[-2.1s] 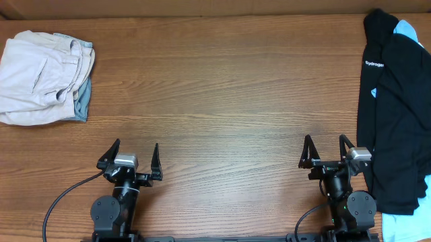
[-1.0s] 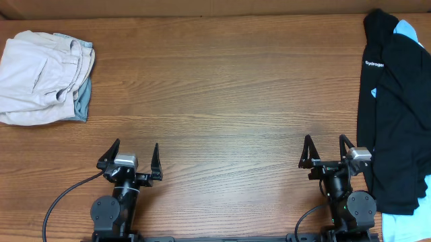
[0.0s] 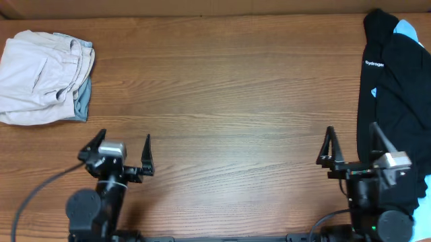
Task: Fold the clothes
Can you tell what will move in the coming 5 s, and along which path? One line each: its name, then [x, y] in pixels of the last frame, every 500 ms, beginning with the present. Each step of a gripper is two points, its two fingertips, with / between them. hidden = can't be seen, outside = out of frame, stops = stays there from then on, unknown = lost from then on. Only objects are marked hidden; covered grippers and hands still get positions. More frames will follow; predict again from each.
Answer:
black t-shirt: [405, 121] [405, 121] [405, 121] [405, 121] [405, 121] [405, 121] [387, 109] [252, 126] [255, 126] [255, 126] [274, 108]
robot's left gripper: [106, 129]/[148, 134] [104, 88]/[145, 94] [115, 81]/[153, 86] [119, 83]/[155, 87] [124, 85]/[159, 88] [123, 77]/[158, 81] [74, 75]/[113, 68] [34, 86]/[74, 73] [109, 71]/[144, 76] [133, 81]/[165, 87] [137, 80]/[168, 88]
robot's right gripper: [329, 127]/[370, 123] [329, 73]/[375, 74] [371, 42]/[404, 62] outside outside [425, 117]/[425, 117] [304, 53]/[304, 53] [182, 113]/[195, 108] [296, 72]/[312, 79] [301, 73]/[301, 73] [351, 6]/[373, 17]

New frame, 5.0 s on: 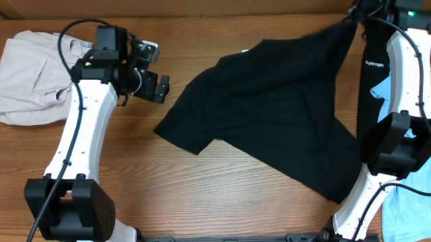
black t-shirt: [274, 108] [273, 110] [244, 111] [214, 112] [202, 113] [201, 113] [201, 113] [201, 113] [201, 113] [201, 113] [220, 105]
robot's left gripper: [137, 80]/[168, 88] [182, 89]/[207, 103] [145, 108]/[174, 111] [95, 135]/[125, 126] [71, 99]/[109, 88] [86, 128]/[123, 114] [91, 128]/[126, 114] stops
robot's right gripper: [351, 6]/[373, 17] [321, 39]/[348, 55] [305, 55]/[333, 69] [261, 83]/[291, 89] [276, 73]/[311, 78] [261, 109]/[293, 111] [246, 137]/[267, 135] [249, 141]/[260, 140] [252, 142]/[253, 142] [252, 141]/[258, 140] [289, 87]/[289, 87]

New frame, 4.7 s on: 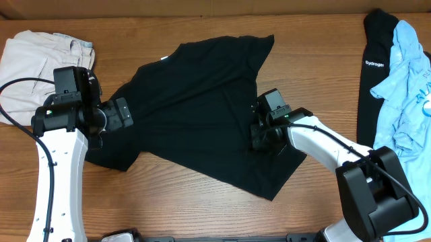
black t-shirt: [201, 113] [233, 99] [239, 97] [244, 95] [244, 95] [244, 96] [249, 98] [252, 102] [255, 104] [250, 106] [226, 118]
robot's left gripper: [94, 129]/[128, 115] [93, 126]/[127, 112] [93, 121]/[126, 108] [94, 124]/[127, 110] [94, 122]/[127, 109] [93, 120]/[127, 107] [94, 122]/[128, 110] [95, 113]/[129, 105] [161, 95]/[188, 103] [167, 99]/[193, 109] [137, 122]/[166, 121]
robot's right gripper: [256, 141]/[256, 141] [334, 50]/[334, 50] [324, 67]/[353, 80] [315, 93]/[332, 100] [318, 98]/[323, 100] [324, 108]/[324, 108] [327, 160]/[327, 160] [314, 174]/[328, 187] [315, 126]/[341, 145] [316, 119]/[342, 136] [316, 102]/[342, 119]

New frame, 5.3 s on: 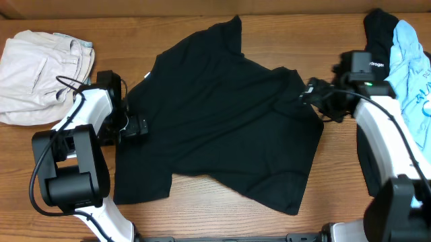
robot's left gripper: [114, 145]/[144, 137] [110, 156]/[139, 143] [110, 155]/[138, 142] [110, 154]/[138, 142] [83, 104]/[118, 92] [108, 173]/[135, 153] [135, 203]/[147, 188] [142, 187]/[142, 187] [139, 173]/[139, 173] [136, 166]/[136, 166] [130, 160]/[130, 160]
robot's right gripper: [297, 96]/[320, 108] [274, 93]/[289, 97] [297, 91]/[297, 91] [338, 73]/[351, 80] [340, 56]/[373, 76] [294, 141]/[328, 160] [278, 174]/[308, 191] [277, 173]/[303, 189] [278, 198]/[299, 212] [289, 210]/[292, 213] [291, 208]/[291, 208]

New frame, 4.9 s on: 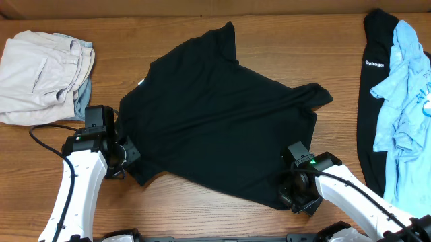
black t-shirt: [217, 123] [217, 88] [224, 79] [219, 44] [215, 10] [210, 30] [218, 77] [220, 102] [223, 113] [225, 111] [226, 109]
robot's left gripper: [131, 161]/[131, 161] [102, 99]/[102, 99] [47, 38]/[47, 38] outside outside [88, 13]/[89, 13] [108, 88]/[108, 88] [123, 165]/[123, 165] [131, 145]/[131, 145] [138, 114]/[139, 113] [133, 103]/[139, 101]
robot's right gripper: [289, 207]/[292, 208] [318, 122]/[318, 122] [425, 70]/[425, 70] outside outside [359, 17]/[359, 17] [354, 76]/[354, 77] [339, 168]/[339, 168] [336, 149]/[336, 149] [327, 138]/[327, 139] [326, 130]/[335, 136]

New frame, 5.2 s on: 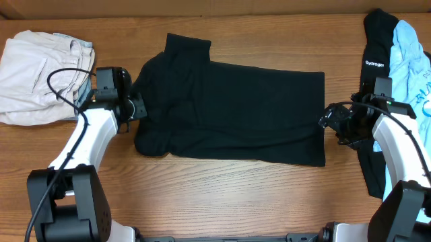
robot's left gripper: [133, 106]/[140, 104] [145, 31]/[157, 32] [165, 32]/[182, 35] [168, 35]/[186, 38] [171, 40]/[188, 43] [175, 47]/[187, 48] [178, 56]/[178, 56] [173, 44]/[173, 44] [179, 49]/[179, 49] [172, 59]/[172, 59] [161, 59]/[161, 59]
robot's right gripper: [319, 122]/[340, 137] [329, 71]/[353, 81] [331, 73]/[356, 82] [332, 74]/[358, 84] [333, 75]/[358, 84] [333, 74]/[358, 84] [334, 59]/[356, 66] [305, 56]/[323, 61] [299, 68]/[314, 73] [306, 73]/[307, 73] [323, 74]/[323, 75]

